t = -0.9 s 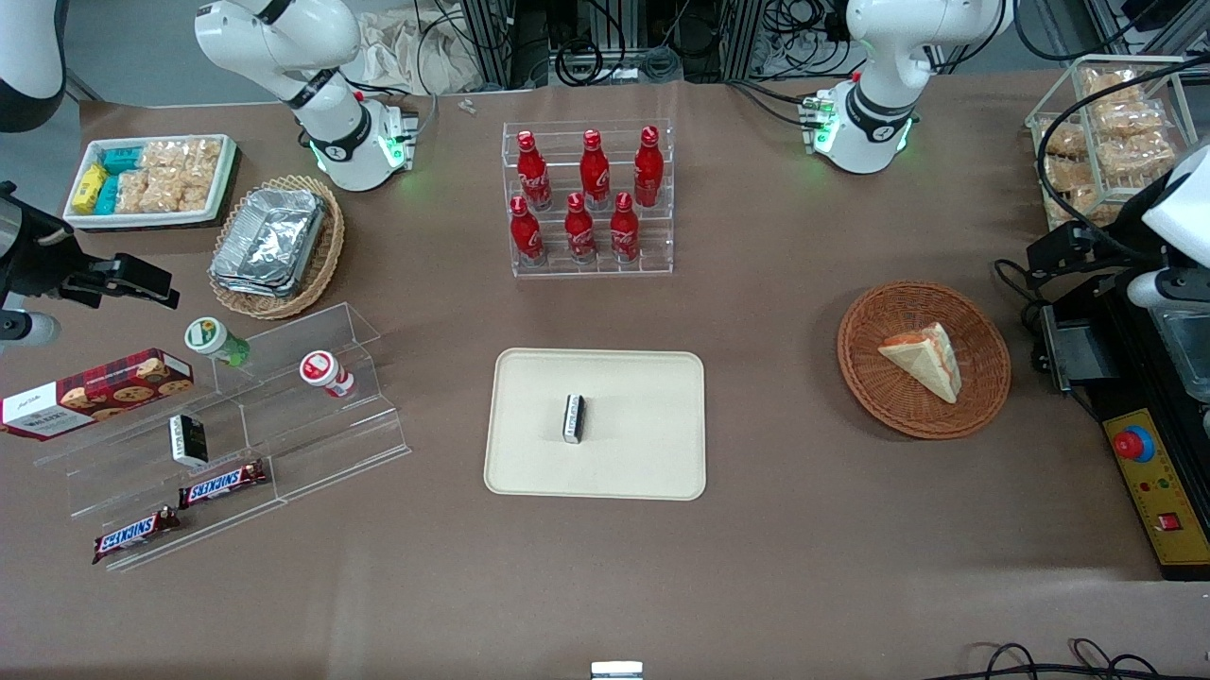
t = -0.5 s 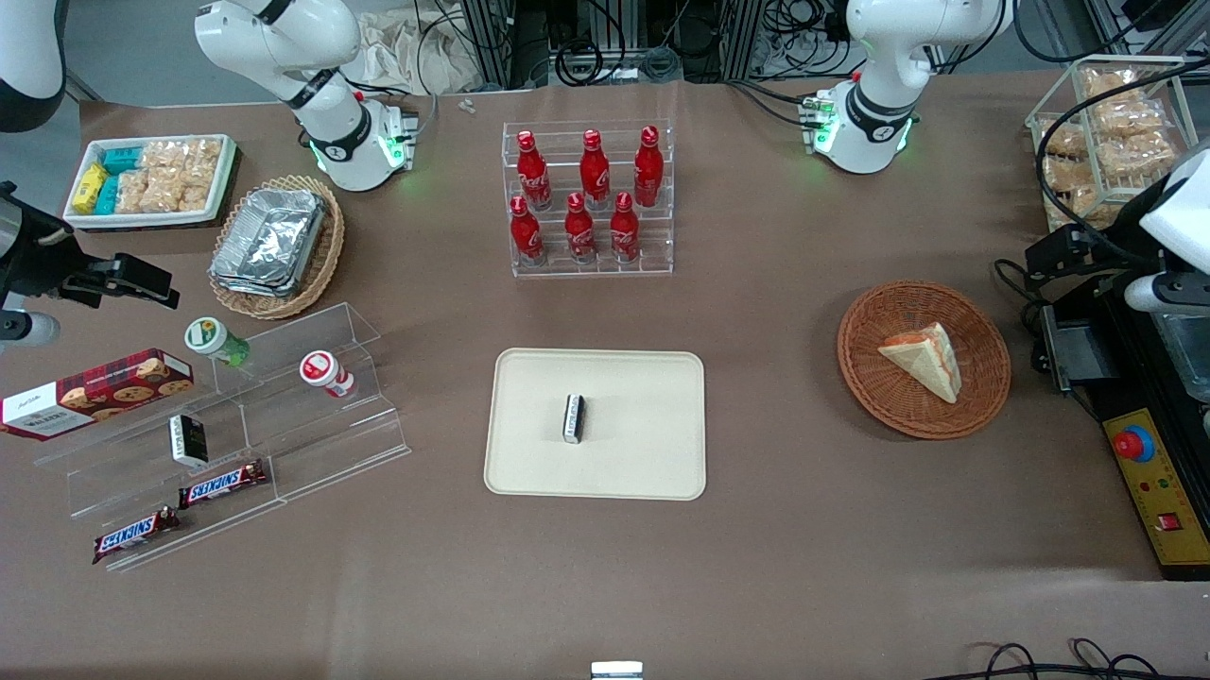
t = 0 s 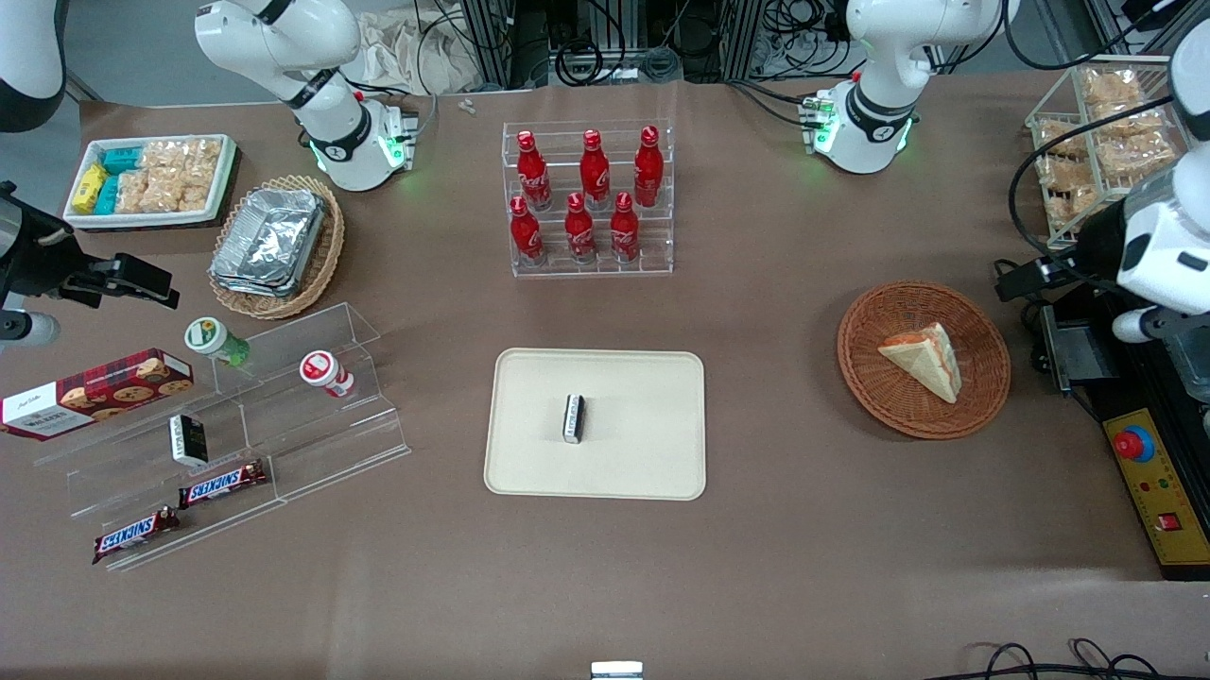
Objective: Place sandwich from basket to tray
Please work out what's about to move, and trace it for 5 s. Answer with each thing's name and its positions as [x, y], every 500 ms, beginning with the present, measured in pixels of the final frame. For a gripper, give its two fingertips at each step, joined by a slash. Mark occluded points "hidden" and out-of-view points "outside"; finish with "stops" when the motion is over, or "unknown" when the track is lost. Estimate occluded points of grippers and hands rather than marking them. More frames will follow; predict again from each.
triangular sandwich: [925, 359] [925, 359] [925, 359] [925, 359] [925, 359] [925, 359] [925, 359] [925, 359] [932, 353] [965, 325] [962, 312]
gripper: [1001, 297]/[1067, 275] [968, 331]/[1011, 296] [940, 350]/[973, 313] [923, 372]/[950, 333] [921, 371]/[946, 334] [931, 368]/[957, 329] [931, 364]/[958, 325] [920, 370]/[947, 332] [923, 368]/[934, 350] [948, 349]/[954, 340] [986, 289]/[999, 281]

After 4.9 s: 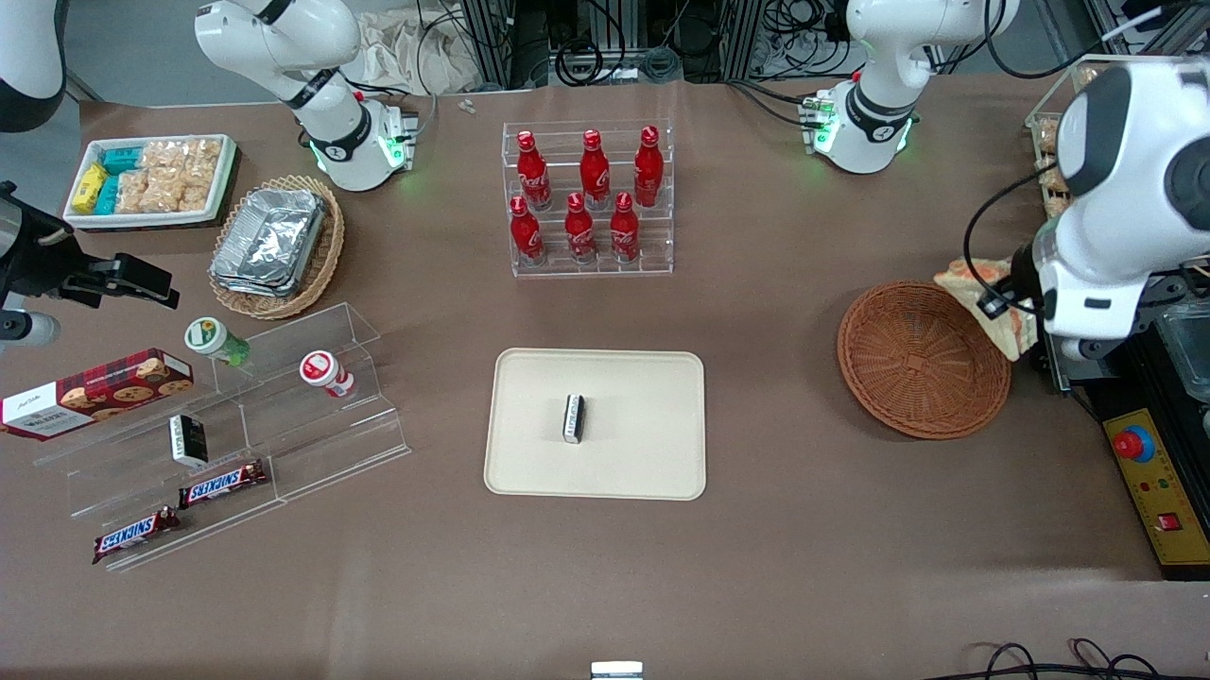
triangular sandwich: [991, 304] [859, 340] [751, 385] [694, 419] [677, 430] [673, 431] hidden [673, 431] stops
gripper: [992, 301]/[1003, 292] [866, 295]/[880, 290] [738, 368]/[751, 367] [689, 406]/[701, 406] [669, 422]/[680, 422] [656, 420]/[689, 421] [650, 427]/[703, 427] [668, 410]/[727, 406] [769, 374]/[836, 361] [895, 307]/[968, 300] [1002, 242]/[1078, 246]

